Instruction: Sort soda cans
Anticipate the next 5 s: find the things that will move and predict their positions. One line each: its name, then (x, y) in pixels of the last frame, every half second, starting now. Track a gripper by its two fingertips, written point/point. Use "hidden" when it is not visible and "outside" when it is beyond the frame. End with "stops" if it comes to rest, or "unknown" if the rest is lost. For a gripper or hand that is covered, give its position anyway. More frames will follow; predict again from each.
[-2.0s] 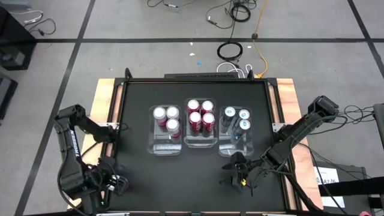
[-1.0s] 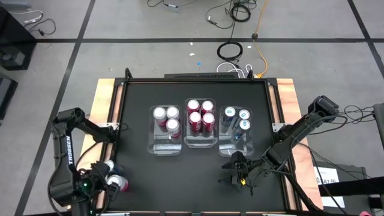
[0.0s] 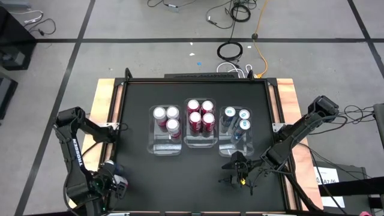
pink and white soda can: (118, 183) (118, 183) (118, 183) (119, 183) (132, 176) (145, 170) (156, 161) (158, 143) (160, 132) stops
robot's left gripper: (107, 181)/(123, 187) (108, 179)/(123, 186) (106, 180)/(122, 186) (110, 179)/(125, 186) (112, 183)/(123, 189) (131, 180)/(143, 185) (150, 153)/(161, 158) (152, 128)/(161, 136) (154, 122)/(161, 132) (156, 121)/(163, 130) (158, 120)/(167, 129)
robot's right gripper: (218, 181)/(222, 168) (216, 178)/(220, 165) (216, 177)/(220, 165) (216, 177)/(220, 165) (216, 177)/(220, 165) (216, 177)/(220, 165) (218, 181)/(220, 168) (216, 179)/(220, 166) (215, 174)/(220, 164) stops

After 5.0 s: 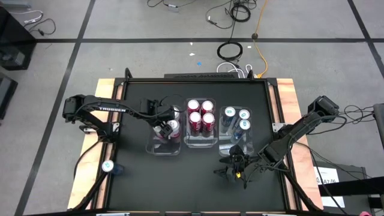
robot's left gripper: (158, 120)/(167, 129) (155, 121)/(165, 131) (156, 138)/(167, 149) (136, 161)/(150, 168) (119, 165)/(135, 171) (110, 163)/(124, 173) (104, 156)/(118, 165) (105, 158)/(118, 165) (103, 159)/(117, 166) (105, 160)/(119, 168) (104, 162)/(118, 170)
robot's right gripper: (214, 171)/(219, 161) (214, 172)/(219, 161) (215, 176)/(219, 164) (217, 181)/(220, 168) (218, 182)/(220, 169) (215, 176)/(219, 164) (212, 173)/(216, 162) stops

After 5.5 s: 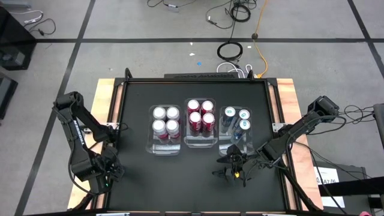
blue soda can: (113, 168) (119, 172) (126, 177) (145, 175) (162, 174) (180, 172) (194, 172) (197, 172) (200, 173) stops
robot's left gripper: (106, 164)/(117, 170) (108, 168)/(117, 173) (118, 172)/(127, 177) (137, 169)/(145, 174) (158, 167)/(165, 173) (178, 165)/(185, 172) (189, 160)/(195, 169) (190, 161)/(195, 171) (193, 164)/(198, 173) (195, 162)/(202, 172) (196, 166)/(203, 176)
robot's right gripper: (212, 172)/(216, 162) (212, 172)/(216, 161) (212, 173)/(217, 161) (215, 177)/(218, 164) (229, 182)/(233, 169) (240, 187)/(245, 173) (244, 191)/(249, 178) stops

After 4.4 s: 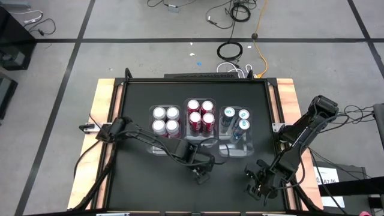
robot's left gripper: (195, 163)/(201, 173) (195, 165)/(202, 176) (200, 165)/(207, 176) (191, 149)/(195, 163) (189, 151)/(189, 165) (174, 151)/(173, 165) (158, 144)/(157, 156) stops
robot's right gripper: (244, 192)/(249, 179) (244, 192)/(249, 179) (244, 192)/(249, 179) (233, 188)/(237, 174) (214, 179)/(218, 161) (202, 175)/(208, 157) (195, 176)/(202, 160) (196, 177)/(202, 160) (197, 178)/(202, 162) (199, 178)/(204, 162) (199, 175)/(203, 162)

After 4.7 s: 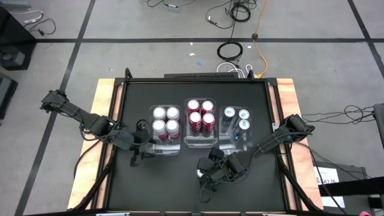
blue soda can: (201, 173) (203, 172) (214, 160) (228, 143) (230, 135) (229, 130) (228, 128) stops
robot's left gripper: (157, 144)/(156, 157) (157, 144)/(156, 157) (157, 144)/(156, 157) (157, 144)/(156, 156) (158, 142)/(157, 155) (158, 141)/(157, 154) (158, 141)/(157, 154) (158, 141)/(157, 154) (158, 141)/(157, 154) (158, 132)/(160, 145) (159, 128)/(159, 140)
robot's right gripper: (198, 178)/(204, 162) (200, 173)/(203, 163) (204, 161)/(207, 150) (232, 134)/(239, 125) (228, 134)/(234, 127) (223, 128)/(229, 121) (222, 128)/(228, 120) (223, 128)/(227, 120) (222, 129)/(228, 119) (230, 125)/(235, 114) (238, 125)/(244, 114)

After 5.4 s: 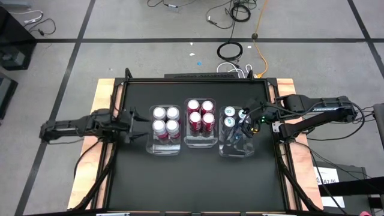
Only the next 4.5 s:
robot's right gripper: (236, 124)/(242, 114) (235, 121)/(242, 111) (236, 117)/(244, 107) (233, 123)/(238, 111) (240, 127)/(241, 116) (242, 134)/(241, 122) stops

